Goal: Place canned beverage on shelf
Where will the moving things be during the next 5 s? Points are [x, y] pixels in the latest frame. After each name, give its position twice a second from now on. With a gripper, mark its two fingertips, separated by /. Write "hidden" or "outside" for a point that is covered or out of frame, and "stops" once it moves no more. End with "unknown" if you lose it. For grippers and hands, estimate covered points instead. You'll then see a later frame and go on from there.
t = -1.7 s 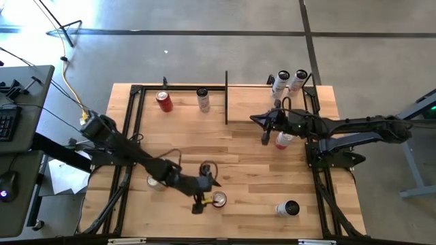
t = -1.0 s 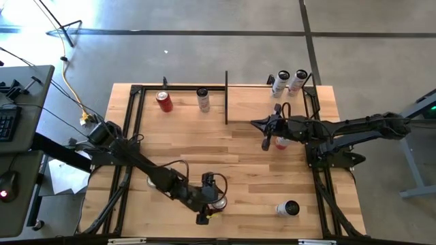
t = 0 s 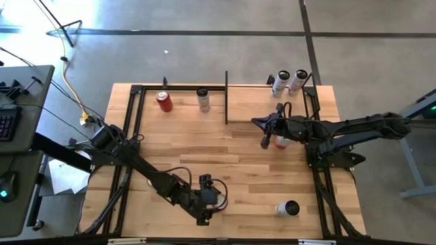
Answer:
red soda can: [219, 202] [220, 197] [224, 182] [233, 153] [243, 124] [245, 107] [250, 102] [254, 98] stops
robot's left gripper: [222, 193]/[221, 209] [223, 193]/[222, 206] [225, 179]/[223, 191] [235, 149]/[234, 160] [243, 112]/[243, 123] [246, 92]/[246, 102] [250, 89]/[251, 98] [255, 87]/[256, 95] [256, 85]/[257, 94] [255, 82]/[257, 93] [254, 80]/[254, 80]
robot's right gripper: [252, 120]/[252, 120] [252, 121]/[252, 121] [253, 124]/[253, 124] [261, 123]/[261, 123] [268, 118]/[268, 118] stops

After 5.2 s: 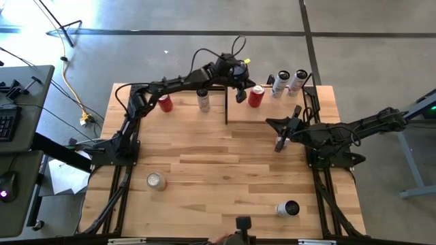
red soda can: [256, 96] [256, 96] [256, 96] [256, 96] [259, 93] [261, 91] [261, 90] stops
robot's left gripper: [255, 85]/[255, 85] [234, 96]/[234, 96] [203, 116]/[203, 116] [199, 117]/[199, 117] [199, 117]/[199, 117] [199, 117]/[199, 117] [199, 117]/[199, 117] [199, 117]/[199, 117] [199, 117]/[199, 117] [199, 118]/[199, 118] [200, 133]/[200, 133]
robot's right gripper: [266, 120]/[266, 120] [258, 115]/[258, 115] [248, 104]/[248, 104] [249, 101]/[249, 101] [253, 96]/[253, 96] [255, 94]/[255, 94] [257, 102]/[257, 102] [262, 95]/[262, 95] [257, 96]/[257, 96] [260, 89]/[260, 89] [250, 100]/[250, 100]

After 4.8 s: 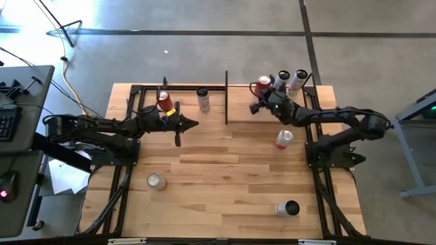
robot's left gripper: [199, 124]/[199, 124] [196, 147]/[196, 147] [176, 160]/[176, 163] [158, 171]/[162, 183] [151, 173]/[158, 185] [150, 173]/[158, 185] [151, 176]/[160, 187] [149, 172]/[158, 182] [147, 173]/[158, 182] [152, 170]/[159, 180] [173, 150]/[176, 160]
robot's right gripper: [257, 90]/[257, 90] [244, 115]/[244, 115] [243, 120]/[243, 120] [243, 121]/[243, 121] [242, 126]/[242, 126] [243, 130]/[243, 130] stops

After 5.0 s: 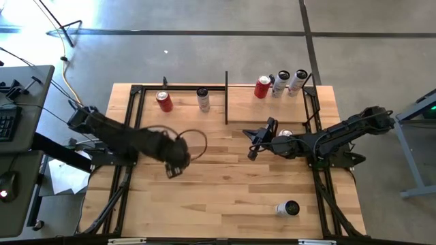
silver can with red band: hidden [203, 116] [221, 97] [228, 100] [235, 103] [241, 106] [242, 108] [239, 108] [238, 108] [234, 108] [234, 106]
robot's left gripper: [173, 150]/[176, 160] [190, 113]/[193, 124] [214, 85]/[216, 96] [224, 78]/[226, 89] [233, 89]/[234, 99] [238, 97]/[238, 106] [237, 99]/[236, 108] [233, 97]/[232, 107] [234, 96]/[234, 107] [235, 94]/[234, 106] [234, 87]/[235, 92]
robot's right gripper: [243, 131]/[243, 131] [243, 131]/[243, 131] [244, 134]/[244, 134] [244, 144]/[244, 144] [243, 145]/[243, 145] [246, 145]/[246, 145] [248, 141]/[248, 141] stops

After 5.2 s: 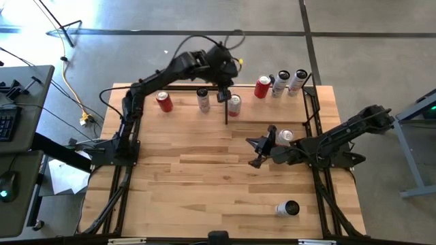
robot's left gripper: [232, 83]/[232, 84] [241, 82]/[241, 82] [218, 96]/[218, 96] [191, 115]/[191, 115] [188, 115]/[188, 115] stops
robot's right gripper: [246, 139]/[246, 139] [244, 126]/[244, 126] [240, 124]/[240, 124] [236, 125]/[236, 125] [233, 113]/[236, 107] [234, 103]/[240, 91] [231, 103]/[236, 92] stops

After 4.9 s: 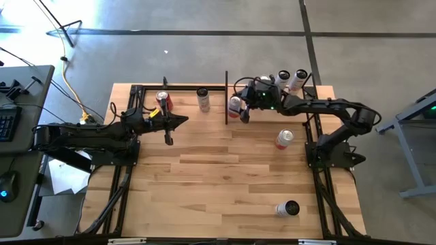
silver can with red band: [234, 107] [235, 107] [235, 107] [234, 106] [237, 98] [243, 88] [243, 84] [242, 85] stops
robot's right gripper: [229, 107]/[233, 95] [232, 106]/[235, 94] [232, 105]/[235, 94] [230, 107]/[233, 95] [232, 98]/[238, 89] [241, 81]/[250, 75] [240, 79]/[249, 74] [236, 79]/[245, 74] stops

